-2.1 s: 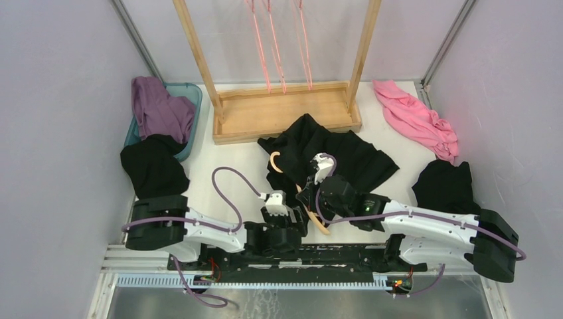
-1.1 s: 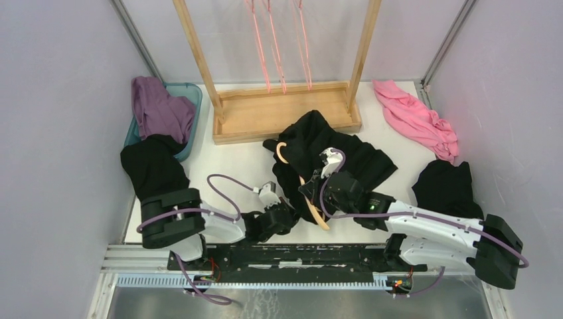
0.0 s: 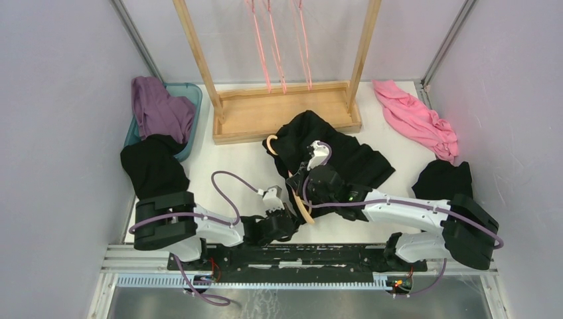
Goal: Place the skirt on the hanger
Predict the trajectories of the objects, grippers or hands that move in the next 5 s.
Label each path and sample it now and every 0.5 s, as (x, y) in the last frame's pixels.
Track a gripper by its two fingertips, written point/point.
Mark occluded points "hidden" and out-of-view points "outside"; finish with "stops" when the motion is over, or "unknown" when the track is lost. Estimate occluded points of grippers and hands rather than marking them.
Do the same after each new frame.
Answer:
black skirt: (327, 162) (325, 161) (323, 161) (321, 160) (318, 159) (316, 156) (315, 153) (313, 153) (309, 154) (306, 155) (303, 156)
wooden hanger: (291, 181) (288, 178) (286, 176) (283, 175) (280, 174) (281, 174) (283, 174) (282, 174) (280, 175) stops
right gripper: (288, 182)/(295, 175) (284, 179)/(291, 172) (281, 176)/(288, 169) (277, 175)/(285, 168) (274, 174)/(282, 167) (277, 175)/(284, 168) (280, 177)/(287, 170) (279, 177)/(286, 170) (277, 178)/(284, 171) stops

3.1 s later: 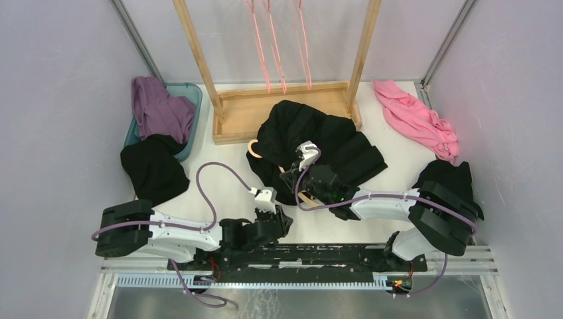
black skirt: (315, 152) (312, 153) (309, 154) (306, 155) (302, 156) (299, 157) (296, 157) (293, 158) (290, 159) (287, 160) (284, 161)
wooden hanger: (283, 174) (281, 174) (279, 175) (277, 176) (275, 176) (273, 177) (271, 178) (269, 178) (267, 179) stops
right gripper: (281, 177)/(288, 170) (279, 178)/(286, 171) (277, 178)/(284, 171) (275, 179)/(282, 172) (273, 179)/(279, 172) (271, 180)/(277, 173) (269, 180)/(275, 173) (267, 180)/(273, 174) (265, 181)/(271, 174) stops

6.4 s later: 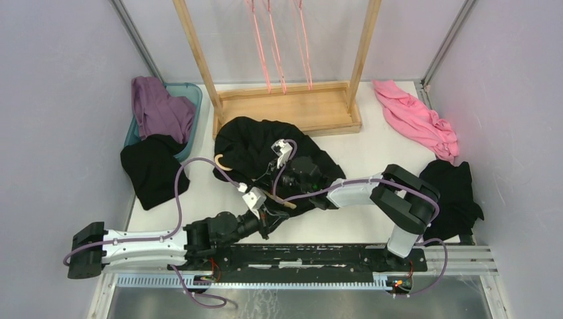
black skirt: (274, 163) (268, 163) (262, 163) (255, 162) (250, 162) (254, 160) (258, 161) stops
wooden hanger: (257, 182) (252, 181) (248, 179) (243, 177) (242, 176) (256, 181) (262, 183) (267, 184) stops
left gripper: (281, 211)/(289, 217) (283, 215)/(289, 220) (284, 218)/(289, 224) (286, 222)/(290, 227) (285, 222)/(289, 227) (275, 209)/(280, 213) (240, 199)/(250, 202) (215, 188)/(228, 190) (227, 171)/(238, 171) (237, 156)/(247, 154) (236, 155)/(245, 154)
right gripper: (255, 183)/(261, 177) (251, 182)/(257, 176) (246, 181)/(252, 175) (241, 180)/(247, 174) (240, 180)/(246, 173) (254, 183)/(260, 177) (259, 185)/(265, 179) stops

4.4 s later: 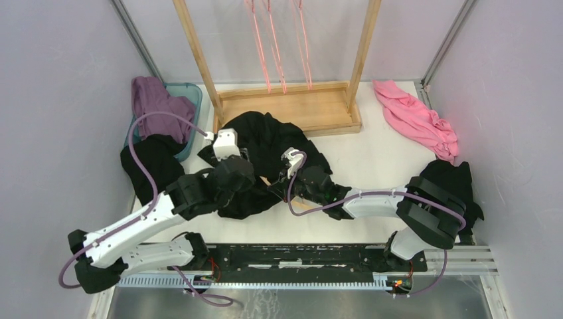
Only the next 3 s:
wooden hanger: (269, 185) (266, 186) (263, 187) (260, 188) (257, 189) (254, 190) (251, 191)
right gripper: (267, 189)/(273, 182) (262, 189)/(268, 183) (258, 189)/(264, 183) (253, 189)/(259, 183) (249, 189)/(255, 183) (244, 189)/(251, 183) (240, 189)/(246, 183)

